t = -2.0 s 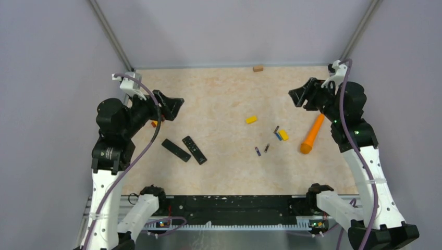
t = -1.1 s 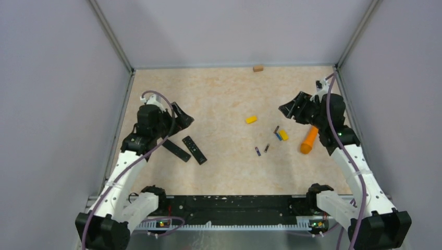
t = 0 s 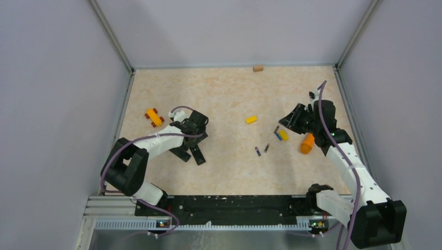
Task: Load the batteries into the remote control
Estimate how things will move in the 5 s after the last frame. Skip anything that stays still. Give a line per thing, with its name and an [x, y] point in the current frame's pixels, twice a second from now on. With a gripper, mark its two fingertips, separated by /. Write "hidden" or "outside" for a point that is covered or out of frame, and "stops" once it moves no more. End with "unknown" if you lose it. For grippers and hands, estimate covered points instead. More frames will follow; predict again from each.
black remote control: [195, 150] [196, 149] [198, 148] [209, 137] [229, 120] [234, 110] [232, 109] [227, 113] [224, 119] [220, 118] [215, 114]
robot's left gripper: [188, 146]/[201, 137] [189, 145]/[200, 138] [193, 143]/[198, 141] [207, 128]/[213, 126] [233, 109]/[236, 108] [236, 99]/[237, 98] [231, 100]/[236, 98] [214, 109]/[228, 108] [218, 116]/[226, 114] [223, 116]/[224, 116] [212, 106]/[212, 105]
robot's right gripper: [280, 121]/[284, 123] [280, 123]/[284, 124] [281, 124]/[284, 126] [260, 127]/[269, 131] [233, 126]/[237, 126] [230, 122]/[229, 120] [225, 120]/[226, 119] [223, 127]/[229, 124] [222, 130]/[228, 126] [221, 132]/[227, 128] [220, 120]/[235, 118]

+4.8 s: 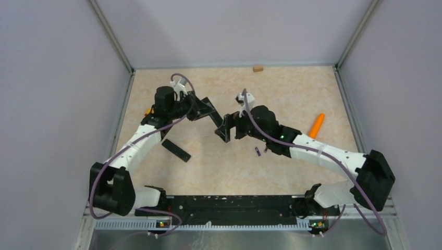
black remote control: [215, 117] [213, 108] [210, 100] [210, 99] [214, 102] [212, 101] [209, 99] [208, 102] [207, 103] [205, 105] [203, 106]
black battery cover: [222, 127] [221, 119] [220, 111] [220, 110] [224, 114] [223, 112] [221, 110] [219, 112] stops
robot's left gripper: [214, 111]/[215, 110] [210, 96]/[211, 95] [209, 93]/[210, 92] [210, 93]/[210, 92] [213, 97]/[213, 96] [210, 93]/[210, 92] [208, 94]/[208, 93] [207, 96]/[208, 96] [206, 99]/[207, 98] [204, 101]/[205, 100] [203, 102]/[204, 101]
robot's right gripper: [216, 130]/[232, 123] [221, 108]/[229, 114] [217, 101]/[218, 105] [216, 103]/[216, 103] [221, 108]/[221, 108] [220, 105]/[221, 107] [220, 106]/[223, 114] [219, 109]/[222, 115] [219, 113]/[222, 118] [219, 116]/[220, 118] [216, 115]/[217, 116]

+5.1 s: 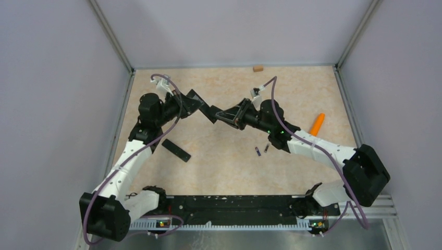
black remote control: [202, 106] [185, 108] [186, 113] [186, 115] [197, 116] [205, 128] [206, 125] [206, 124] [205, 123] [208, 121] [210, 120]
black battery cover: [218, 113] [226, 125] [224, 147] [226, 153] stops
dark battery: [267, 148] [267, 148] hidden hidden [267, 148] [267, 148] [267, 148] [267, 148] [268, 149] [261, 143] [235, 131]
robot's left gripper: [201, 102]/[203, 102] [184, 105]/[185, 104] [186, 110]/[187, 109] [185, 111]/[187, 110] [195, 112]/[197, 112] [207, 123]/[207, 124] [205, 121]/[206, 122] [207, 119]/[208, 120] [206, 119]/[207, 120] [208, 117]/[209, 118] [211, 115]/[212, 115]
robot's right gripper: [217, 115]/[218, 116] [226, 126]/[227, 127] [223, 148]/[224, 149] [225, 153]/[229, 157] [241, 127]/[253, 131] [263, 132]/[271, 133] [268, 142]/[275, 144] [267, 146]/[273, 149] [269, 147]/[273, 148] [266, 143]/[267, 143] [231, 125]/[231, 125]

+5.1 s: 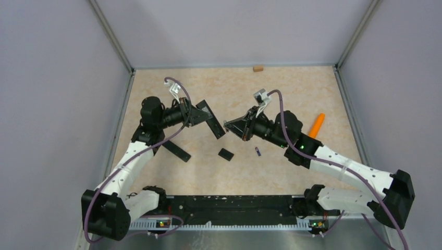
black remote control: [211, 119] [213, 121] [214, 119] [215, 117] [215, 115] [214, 114] [208, 110] [203, 106] stops
dark battery: [226, 126] [216, 129] [218, 128] [221, 127] [221, 127] [220, 126] [216, 121] [213, 114] stops
robot's left gripper: [211, 115]/[212, 115] [215, 116]/[215, 116] [216, 114]/[216, 113] [216, 111]/[216, 111] [216, 109]/[216, 109] [216, 109]/[216, 109] [206, 104]/[207, 104] [202, 99]/[203, 99] stops
robot's right gripper: [225, 124]/[225, 124] [214, 127]/[215, 127] [220, 121]/[220, 121] [221, 124]/[221, 124] [218, 125]/[221, 123] [211, 127]/[222, 118] [213, 115]/[231, 112] [212, 106]/[224, 114] [208, 105]/[214, 112] [207, 110]/[210, 114] [208, 111]/[210, 114]

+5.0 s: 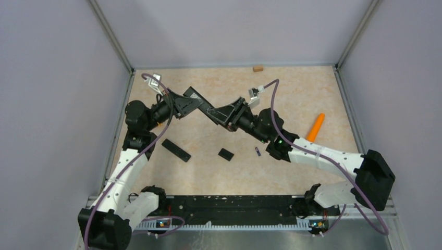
black remote control: [202, 106] [203, 107] [203, 111] [202, 115] [200, 121] stops
dark battery: [211, 115] [213, 117] [212, 121] [211, 125] [208, 131] stops
robot's left gripper: [202, 100]/[203, 100] [203, 102]/[204, 102] [204, 103]/[204, 103] [203, 108]/[203, 108] [198, 119]/[199, 119] [199, 122]/[200, 122] [201, 120]/[202, 120] stops
robot's right gripper: [208, 110]/[210, 114] [214, 114]/[216, 115] [214, 116]/[217, 117] [233, 117]/[242, 119] [253, 128]/[270, 130] [264, 139]/[275, 139] [272, 134]/[281, 136] [270, 128]/[279, 129] [269, 131]/[277, 132] [272, 134]/[279, 134] [276, 136]/[277, 136]

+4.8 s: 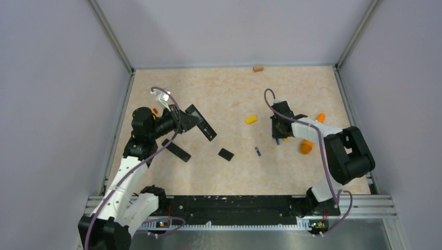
robot's right gripper: [275, 136]/[277, 136] [273, 140]/[274, 140] [264, 141]/[274, 143] [264, 136]/[272, 142] [265, 139]/[269, 148] [270, 141]/[272, 151] [274, 140]/[276, 150] [276, 143]/[276, 144] [268, 140]/[268, 140] [265, 138]/[269, 142] [267, 140]/[270, 148]

